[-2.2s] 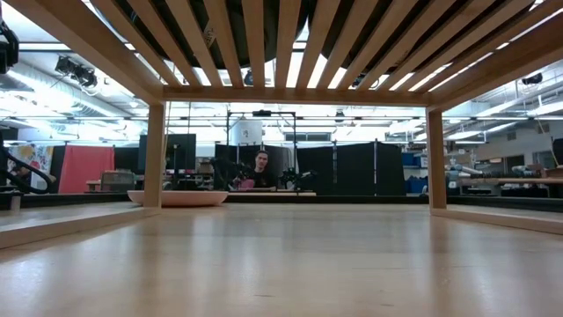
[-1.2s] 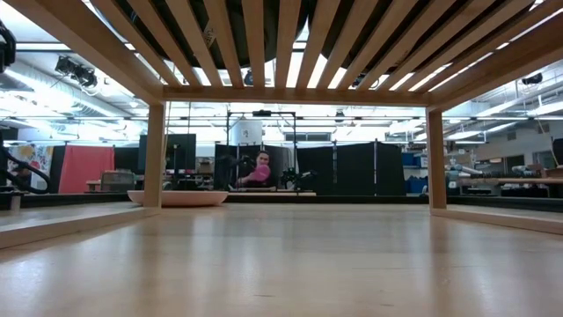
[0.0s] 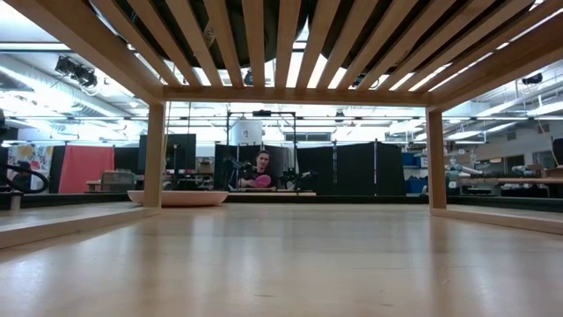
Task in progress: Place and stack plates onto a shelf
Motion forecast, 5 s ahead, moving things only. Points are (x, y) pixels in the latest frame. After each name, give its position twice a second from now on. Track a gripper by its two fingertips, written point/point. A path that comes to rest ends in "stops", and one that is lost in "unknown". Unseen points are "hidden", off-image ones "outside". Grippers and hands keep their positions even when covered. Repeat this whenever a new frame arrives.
left gripper: outside (174, 135)/(187, 129) (161, 164)/(178, 155) (157, 180)/(176, 173) (157, 189)/(177, 186) (157, 194)/(179, 189) (156, 196)/(179, 191) (155, 197)/(178, 193) (153, 198)/(174, 193) stops

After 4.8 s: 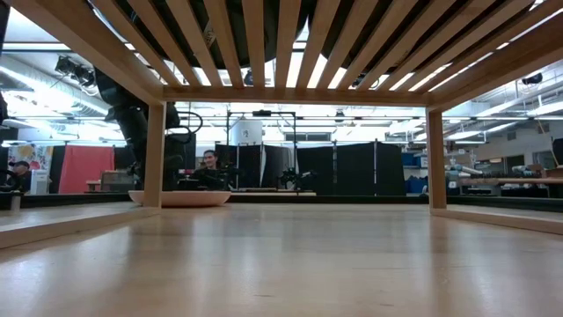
pink plate: (180, 197) (182, 197) (197, 195) (222, 179) (250, 155) (265, 131) (280, 107) (281, 111) (281, 111) (284, 106) (286, 105)
left gripper: (155, 199)/(171, 194) (161, 198)/(170, 194) (174, 194)/(180, 191) (196, 180)/(200, 176) (221, 159)/(226, 155) (237, 137)/(240, 133) (253, 115)/(255, 112) (253, 117)/(256, 114) (254, 117)/(256, 114) stops

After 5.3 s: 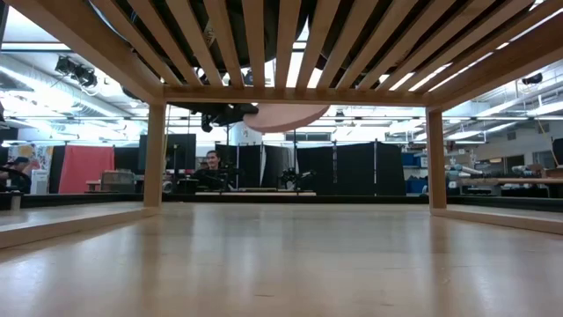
pink plate: (288, 104) (296, 92) (307, 76) (315, 64) hidden hidden hidden hidden hidden hidden hidden
left gripper: (258, 113)/(259, 108) (266, 113)/(259, 98) (271, 114)/(259, 92) (271, 114)/(259, 92) (271, 114)/(259, 92) (271, 114)/(259, 92) (271, 114)/(259, 92) (271, 114)/(259, 92) (271, 114)/(259, 92) outside outside

